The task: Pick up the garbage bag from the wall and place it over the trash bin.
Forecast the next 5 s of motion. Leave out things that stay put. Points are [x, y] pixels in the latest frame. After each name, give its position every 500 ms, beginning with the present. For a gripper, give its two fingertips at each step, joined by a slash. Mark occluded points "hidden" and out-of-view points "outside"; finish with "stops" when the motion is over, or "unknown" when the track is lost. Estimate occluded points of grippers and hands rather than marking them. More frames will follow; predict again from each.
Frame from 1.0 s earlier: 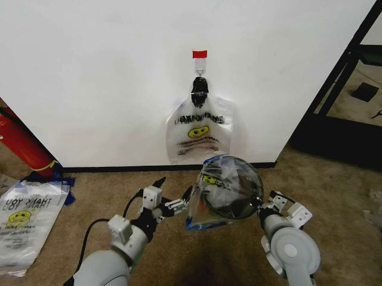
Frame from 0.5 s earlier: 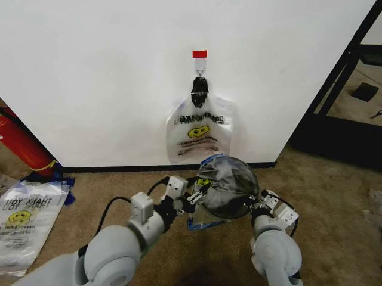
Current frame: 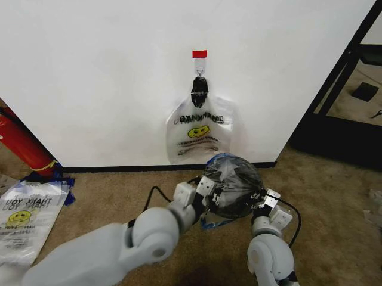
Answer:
round trash bin: [230, 189] [231, 189] [231, 190] [231, 190] [228, 192] [227, 192] [221, 194] [223, 193] [218, 195] [223, 192] [216, 192]
clear plastic bag with blue tape: [229, 189] [231, 188] [231, 188] [230, 189] [227, 191] [226, 191] [219, 193] [221, 193] [215, 194] [219, 193] [215, 192]
robot's left gripper: [221, 190]/[221, 190] [231, 187]/[231, 188] [236, 190]/[237, 190] [235, 193]/[235, 193] [230, 185]/[230, 185] [242, 201]/[242, 201] [230, 184]/[230, 184] [230, 183]/[230, 183] [231, 184]/[231, 184] [224, 191]/[225, 191] [233, 198]/[233, 198]
robot's right gripper: [258, 189]/[258, 189] [259, 188]/[259, 188] [259, 188]/[259, 188] [258, 189]/[258, 189] [256, 189]/[256, 189] [255, 189]/[255, 189] [251, 190]/[251, 190] [252, 191]/[252, 191] [246, 192]/[246, 192] [251, 187]/[251, 187] [244, 186]/[244, 186]

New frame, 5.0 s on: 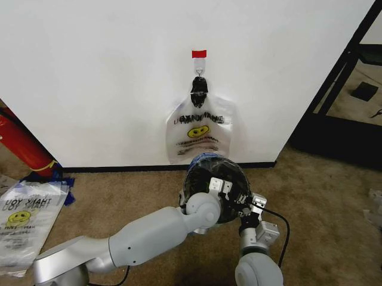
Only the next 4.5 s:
round trash bin: [216, 192] [214, 191] [217, 190] [224, 181] [211, 192] [192, 200] stops
clear plastic bag with blue tape: [215, 192] [213, 191] [215, 191] [223, 182] [207, 195] [189, 201] stops
robot's left gripper: [233, 198]/[233, 198] [229, 190]/[229, 190] [232, 185]/[232, 185] [212, 170]/[215, 171] [168, 172]/[183, 172] [148, 170]/[171, 168] [152, 173]/[175, 170] [145, 169]/[168, 167] [103, 181]/[133, 182] [100, 181]/[132, 181]
robot's right gripper: [244, 186]/[244, 186] [242, 186]/[242, 186] [244, 187]/[244, 187] [249, 186]/[249, 186] [239, 198]/[239, 198] [220, 198]/[215, 194] [224, 192]/[210, 183] [244, 178]/[223, 173] [295, 183]/[260, 181] [308, 194]/[268, 190]

